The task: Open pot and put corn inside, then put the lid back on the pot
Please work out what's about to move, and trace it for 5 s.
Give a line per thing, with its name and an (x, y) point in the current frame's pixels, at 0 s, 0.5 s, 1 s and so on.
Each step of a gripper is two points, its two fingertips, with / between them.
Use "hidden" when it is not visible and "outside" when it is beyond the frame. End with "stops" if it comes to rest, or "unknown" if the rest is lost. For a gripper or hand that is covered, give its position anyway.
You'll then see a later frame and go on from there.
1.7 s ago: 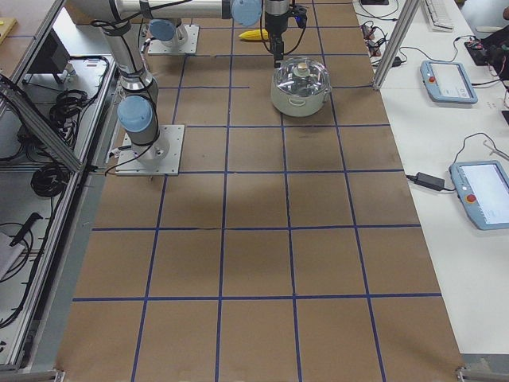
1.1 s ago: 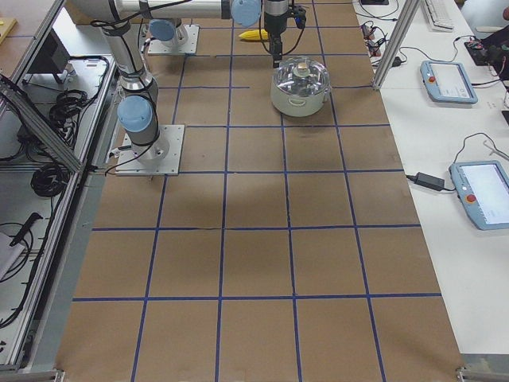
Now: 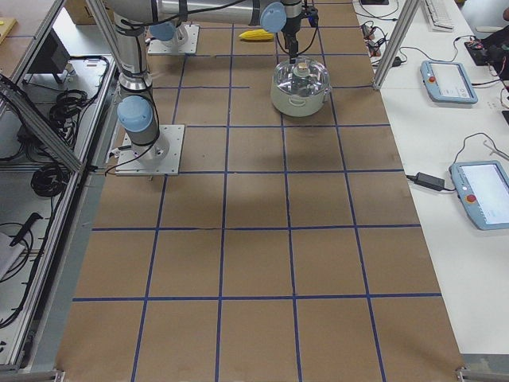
glass pot lid: (301, 76) (301, 76) (301, 76) (301, 76) (301, 76) (301, 76) (300, 75) (299, 73) (289, 63) (272, 76) (268, 80)
robot's left gripper: outside outside outside outside outside outside outside outside outside outside (265, 10)/(265, 19)
robot's right gripper: (287, 48)/(291, 62) (291, 54)/(295, 68) (294, 59)/(299, 72) (296, 59)/(301, 72) (300, 58)/(305, 70) (300, 62)/(304, 73) (298, 65)/(302, 73) (298, 60)/(301, 67) (291, 50)/(295, 58) (271, 63)/(274, 72) (264, 68)/(267, 76)

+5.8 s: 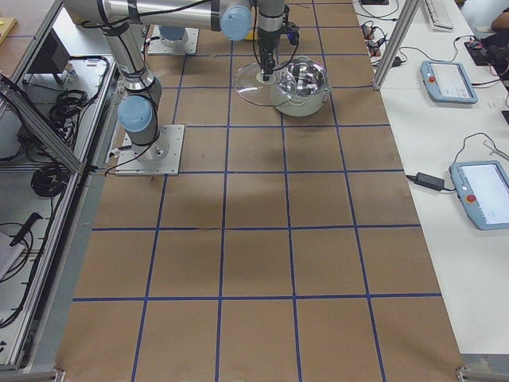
glass pot lid: (265, 84) (265, 84) (265, 85) (264, 88) (264, 91) (263, 92) (263, 92) (263, 92) (268, 84) (281, 75) (295, 66)
yellow corn cob: (256, 35) (257, 33) (259, 32) (274, 39) (289, 46) (297, 58) (299, 72) (301, 86) stops
robot's left gripper: (264, 29)/(264, 38) (263, 31)/(262, 36) (264, 27)/(264, 30) (276, 19)/(276, 21) (291, 32)/(292, 35) (305, 54)/(306, 57) (307, 63)/(307, 67) (308, 57)/(309, 68) (308, 35)/(308, 47) (295, 5)/(294, 15) outside
robot's right gripper: (264, 72)/(266, 80) (264, 72)/(266, 81) (264, 72)/(266, 81) (264, 73)/(266, 82) (262, 80)/(265, 88) (262, 80)/(265, 89) (262, 80)/(265, 89) (262, 80)/(265, 89) (266, 72)/(269, 81) (280, 57)/(283, 65) (295, 56)/(299, 63)

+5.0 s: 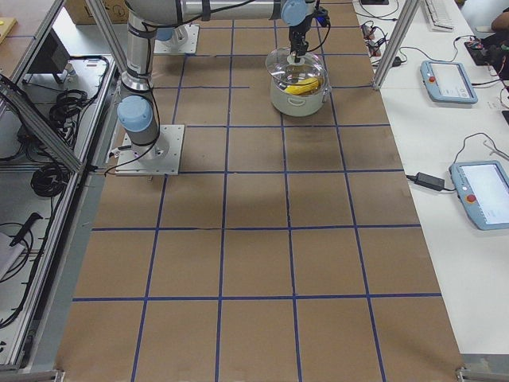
glass pot lid: (295, 66) (299, 71) (301, 74) stops
robot's right gripper: (295, 56)/(299, 63) (299, 61)/(303, 68) (300, 63)/(304, 70) (302, 62)/(306, 69) (302, 56)/(309, 69) (285, 59)/(291, 73) (272, 64)/(276, 79) (270, 60)/(275, 75) stops

